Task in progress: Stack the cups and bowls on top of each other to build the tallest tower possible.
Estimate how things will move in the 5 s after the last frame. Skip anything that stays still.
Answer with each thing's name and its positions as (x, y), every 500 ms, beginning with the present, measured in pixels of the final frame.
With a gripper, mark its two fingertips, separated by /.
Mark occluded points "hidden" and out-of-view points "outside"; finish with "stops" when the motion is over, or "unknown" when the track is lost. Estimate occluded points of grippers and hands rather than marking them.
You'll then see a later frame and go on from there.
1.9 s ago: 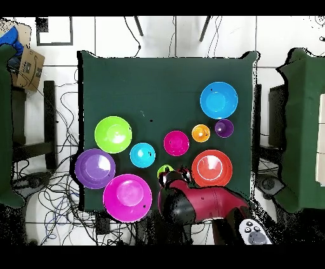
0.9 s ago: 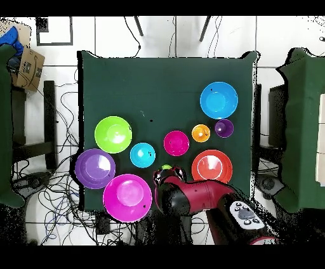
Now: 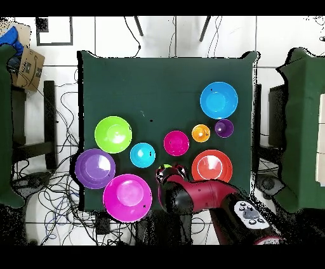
gripper: (163, 165)/(173, 163) (167, 164)/(177, 163) (169, 164)/(179, 163) (169, 164)/(179, 163) (172, 162)/(182, 160) (175, 159)/(185, 158) (177, 157)/(187, 156) (175, 158)/(185, 157) (172, 160)/(182, 159) stops

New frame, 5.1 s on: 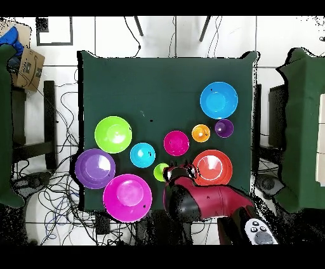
gripper: (174, 162)/(184, 160) (175, 166)/(185, 164) (174, 170)/(184, 168) (171, 176)/(181, 175) (167, 180)/(177, 178) (164, 181)/(174, 179) (160, 187)/(170, 185) (160, 190)/(170, 188) (163, 189)/(173, 187) (166, 183)/(176, 181) (167, 179)/(177, 177)

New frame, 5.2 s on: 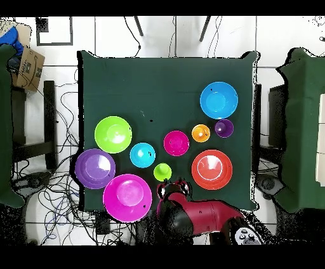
small green cup: (162, 172) (162, 172) (162, 172) (162, 172) (162, 173) (162, 173) (162, 172) (162, 170) (166, 164) (169, 160) (167, 157)
gripper: (167, 179)/(177, 177) (167, 178)/(176, 177) (164, 178)/(174, 176) (162, 178)/(172, 176) (161, 177)/(170, 175) (161, 177)/(170, 175) (169, 174)/(169, 174) (170, 168)/(170, 168) (174, 162)/(174, 162) (178, 158)/(178, 158) (177, 155)/(177, 155)

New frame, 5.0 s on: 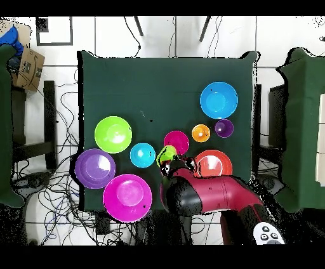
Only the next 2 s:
small green cup: (167, 157) (162, 157) (157, 156) (152, 150) (150, 146)
gripper: (177, 155)/(177, 155) (174, 153)/(174, 153) (168, 155)/(168, 155) (163, 148)/(163, 148) (161, 136)/(161, 136)

